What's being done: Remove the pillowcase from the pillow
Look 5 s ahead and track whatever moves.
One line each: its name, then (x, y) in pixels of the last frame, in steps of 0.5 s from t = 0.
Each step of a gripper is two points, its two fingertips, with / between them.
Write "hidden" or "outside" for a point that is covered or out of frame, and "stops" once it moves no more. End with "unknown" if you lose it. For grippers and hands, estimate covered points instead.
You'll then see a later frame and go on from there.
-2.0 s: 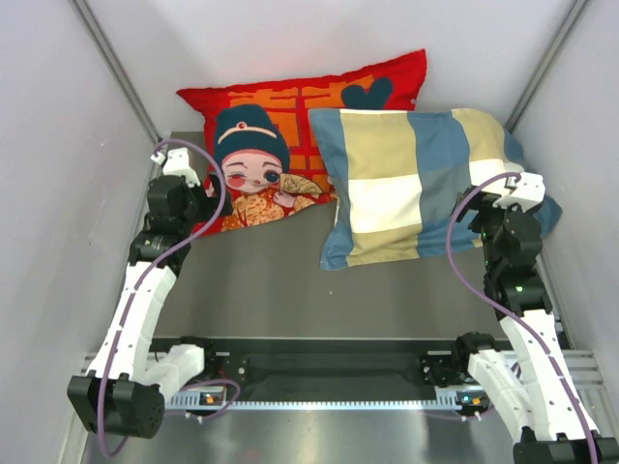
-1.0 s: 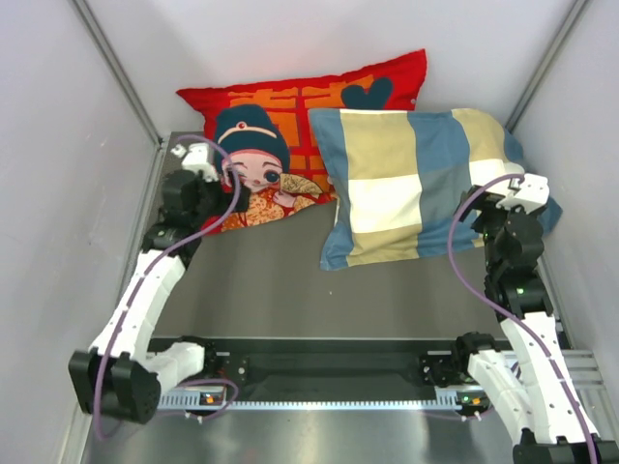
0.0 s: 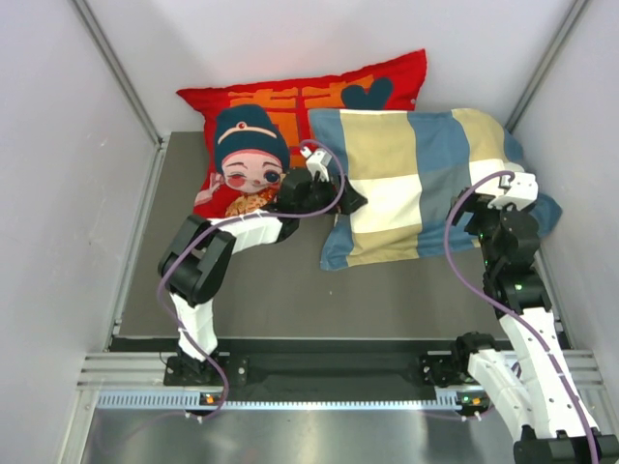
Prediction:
blue, tan and white checked pillowcase: (426, 186) (427, 185) (426, 190) (426, 192) (425, 193) (419, 193) (390, 198) (350, 211) (353, 189) (386, 201) (383, 229)
robot's left gripper: (344, 198)/(366, 200) (360, 192)/(360, 192) (370, 186)/(370, 186) (374, 186)/(374, 187) (377, 188)/(378, 188) (374, 191)/(376, 191) (247, 141)/(282, 145) (177, 167)/(213, 159) (191, 168)/(229, 159) (276, 174)/(311, 174) (296, 198)/(325, 197)
robot's right gripper: (454, 196)/(493, 202) (451, 196)/(490, 201) (410, 204)/(446, 200) (357, 211)/(393, 200) (365, 216)/(406, 212) (382, 215)/(383, 215) (357, 201)/(358, 201) (233, 186)/(233, 186) (363, 133)/(364, 133) (455, 166)/(456, 166) (478, 183)/(514, 206)

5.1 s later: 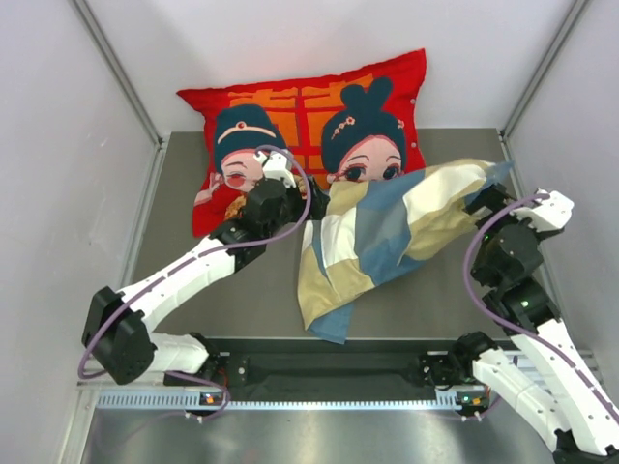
blue, tan and white checked pillowcase: (383, 233) (401, 250) (412, 260) (410, 258) (394, 253) (376, 254) stops
cream pillow with bear print: hidden hidden hidden hidden (389, 245) (374, 244) hidden hidden hidden (370, 249) (373, 247)
robot's left gripper: (299, 198)/(328, 198) (314, 208)/(341, 208) (323, 225)/(349, 224) (338, 225)/(338, 225) (333, 213)/(333, 213) (307, 221)/(320, 221) (292, 217)/(322, 216) (296, 222)/(309, 221) (293, 224)/(293, 224) (294, 229)/(294, 229) (283, 215)/(283, 215)
robot's right gripper: (487, 184)/(524, 208) (490, 175)/(531, 196) (426, 214)/(460, 226) (414, 239)/(416, 239) (385, 235)/(385, 235) (374, 236)/(377, 236) (372, 227)/(398, 229) (362, 233)/(389, 232) (336, 241)/(363, 235) (327, 243)/(335, 241) (393, 213)/(393, 213)

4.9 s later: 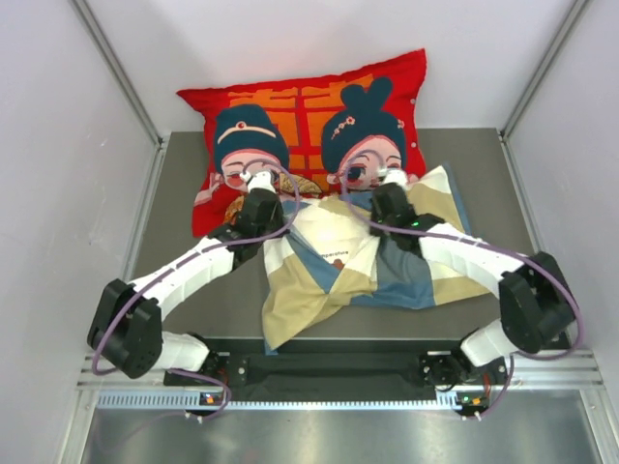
blue, tan and white checked pillowcase: (372, 257) (384, 252) (387, 262) (387, 262) (390, 262) (390, 262) (390, 263) (390, 264) (390, 265) (404, 263) (420, 258)
cream pillow with bear print: (370, 249) (380, 240) (383, 251) (383, 251) (383, 251) (383, 251) (385, 253) (387, 254) (389, 256) (405, 256) (421, 247)
robot's left gripper: (285, 221)/(285, 221) (287, 209)/(287, 209) (293, 230)/(293, 230) (294, 230)/(294, 230) (294, 230)/(294, 230) (295, 231)/(295, 231) (294, 232)/(294, 232) (301, 199)/(322, 199) (309, 219)/(320, 219) (313, 220)/(313, 220) (316, 218)/(316, 218)
robot's right gripper: (373, 222)/(373, 222) (422, 213)/(422, 213) (427, 221)/(428, 221) (392, 192)/(424, 191) (324, 210)/(354, 201) (314, 233)/(338, 229) (329, 232)/(330, 232) (332, 234)/(332, 234) (334, 242)/(334, 242) (355, 244)/(355, 244) (387, 232)/(387, 232)

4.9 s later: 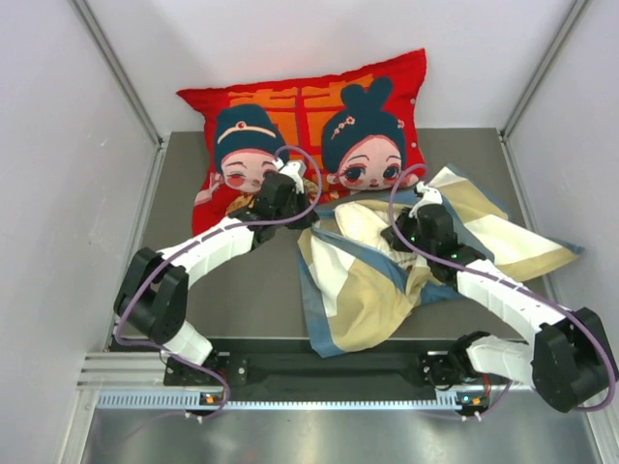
blue, tan and white checked pillowcase: (420, 258) (426, 257) (431, 260) (431, 262) (432, 263) (432, 264) (434, 265) stops
cream pillow with bear print: (420, 247) (428, 242) (435, 242) (435, 242) (435, 243) (434, 243) (438, 235) (443, 228) (443, 236) (441, 243) (440, 244)
robot's left gripper: (316, 217)/(316, 217) (326, 225)/(326, 225) (298, 204)/(328, 204) (353, 238)/(381, 241) (370, 255)/(394, 256) (379, 269)/(379, 269) (368, 288)/(368, 289) (372, 295)/(372, 295) (361, 258)/(375, 259) (332, 234)/(358, 232) (365, 254)/(388, 250)
robot's right gripper: (387, 232)/(387, 232) (401, 218)/(401, 218) (410, 216)/(410, 216) (406, 217)/(406, 217) (405, 219)/(406, 219) (404, 223)/(405, 223) (405, 206)/(406, 206) (416, 191)/(417, 191) (418, 200)/(418, 200) (412, 213)/(412, 213) (411, 217)/(411, 217)

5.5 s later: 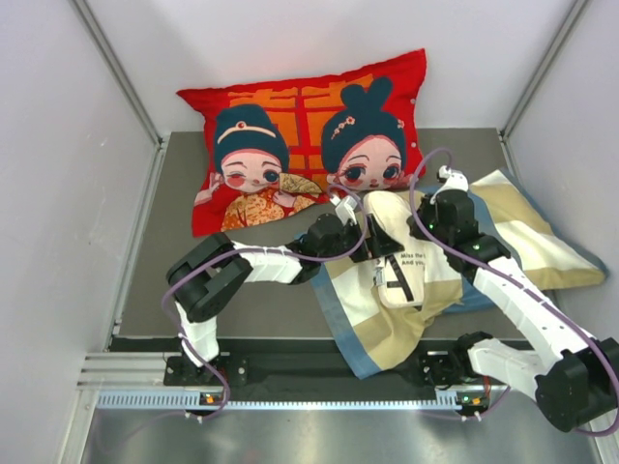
blue, tan and white checked pillowcase: (439, 265) (434, 266) (429, 267) (424, 269) (399, 270) (391, 267) (391, 259) (389, 256) (383, 249) (380, 246) (385, 248)
cream pillow with bear print: (439, 246) (430, 249) (421, 252) (414, 254) (390, 244) (380, 243) (381, 231) (379, 227) (363, 211) (352, 208) (351, 217)
robot's left gripper: (384, 252)/(403, 248) (399, 254)/(400, 254) (374, 255)/(376, 255) (367, 262)/(368, 261) (342, 244)/(344, 244) (330, 244)/(332, 244) (334, 229)/(336, 228) (331, 220)/(333, 219) (318, 195)/(320, 194) (303, 190)/(305, 189) (300, 216)/(302, 215)
robot's right gripper: (409, 219)/(409, 219) (404, 225)/(404, 225) (386, 210)/(418, 211) (388, 233)/(414, 236) (419, 223)/(419, 223) (414, 219)/(423, 222) (380, 226)/(409, 223) (360, 266)/(384, 260) (370, 263)/(370, 263) (381, 262)/(381, 262) (378, 262)/(399, 259)

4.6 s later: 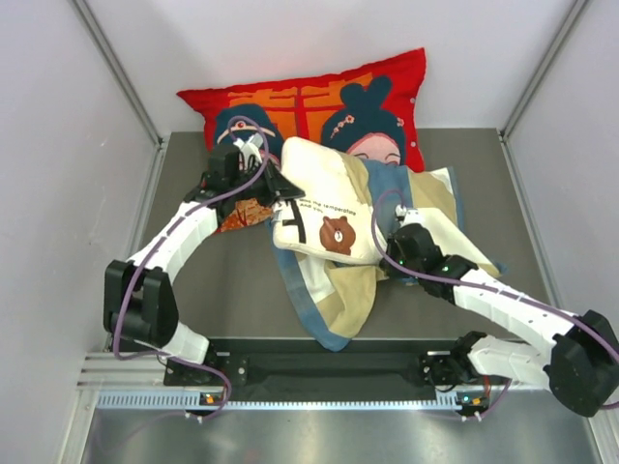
blue, tan and white checked pillowcase: (380, 246) (385, 250) (387, 264) (392, 268) (393, 268) (398, 265) (401, 266) (395, 260) (388, 253) (386, 248) (384, 245)
cream pillow with bear print: (350, 208) (354, 220) (370, 243) (372, 250) (372, 251) (370, 251) (365, 251) (356, 235) (348, 223) (341, 221) (334, 217)
robot's left gripper: (300, 193)/(302, 192) (303, 222)/(306, 222) (320, 256)/(323, 256) (322, 267)/(324, 267) (321, 269)/(324, 269) (312, 258)/(314, 259) (309, 260)/(312, 260) (299, 227)/(301, 227) (297, 216)/(299, 215) (281, 212)/(283, 211) (269, 210)/(276, 208)
robot's right gripper: (383, 262)/(383, 262) (376, 258)/(404, 253) (358, 202)/(391, 189) (343, 201)/(373, 193) (360, 206)/(360, 206) (397, 196)/(397, 196) (391, 197)/(408, 198) (371, 218)/(397, 212) (357, 278)/(380, 271) (380, 262)/(380, 262) (401, 251)/(401, 251)

